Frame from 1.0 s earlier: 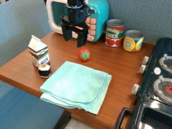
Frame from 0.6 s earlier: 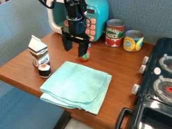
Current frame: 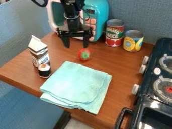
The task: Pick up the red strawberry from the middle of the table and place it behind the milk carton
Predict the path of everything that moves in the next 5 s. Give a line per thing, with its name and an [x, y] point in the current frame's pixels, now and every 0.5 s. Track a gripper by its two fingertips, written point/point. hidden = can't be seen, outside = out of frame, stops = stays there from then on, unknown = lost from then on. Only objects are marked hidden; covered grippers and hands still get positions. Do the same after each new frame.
red toy strawberry: [84, 55] [84, 55] [84, 55] [85, 55] [85, 54] [85, 54] [85, 48] [81, 43] [68, 45] [60, 47] [53, 49]
black robot gripper: [67, 48]/[85, 48] [69, 47]/[86, 45] [68, 49]/[84, 46] [71, 52]/[87, 49] [74, 56]/[89, 53] [78, 59]/[92, 56] [78, 53]/[92, 53] [73, 45]/[87, 48] [62, 47]/[74, 50] [55, 49]/[67, 53] [48, 51]/[59, 55]

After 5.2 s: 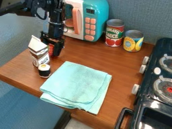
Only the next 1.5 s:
black robot gripper: [45, 52]/[56, 56] [53, 47]/[64, 52] [60, 41]/[72, 48] [66, 37]/[78, 44]

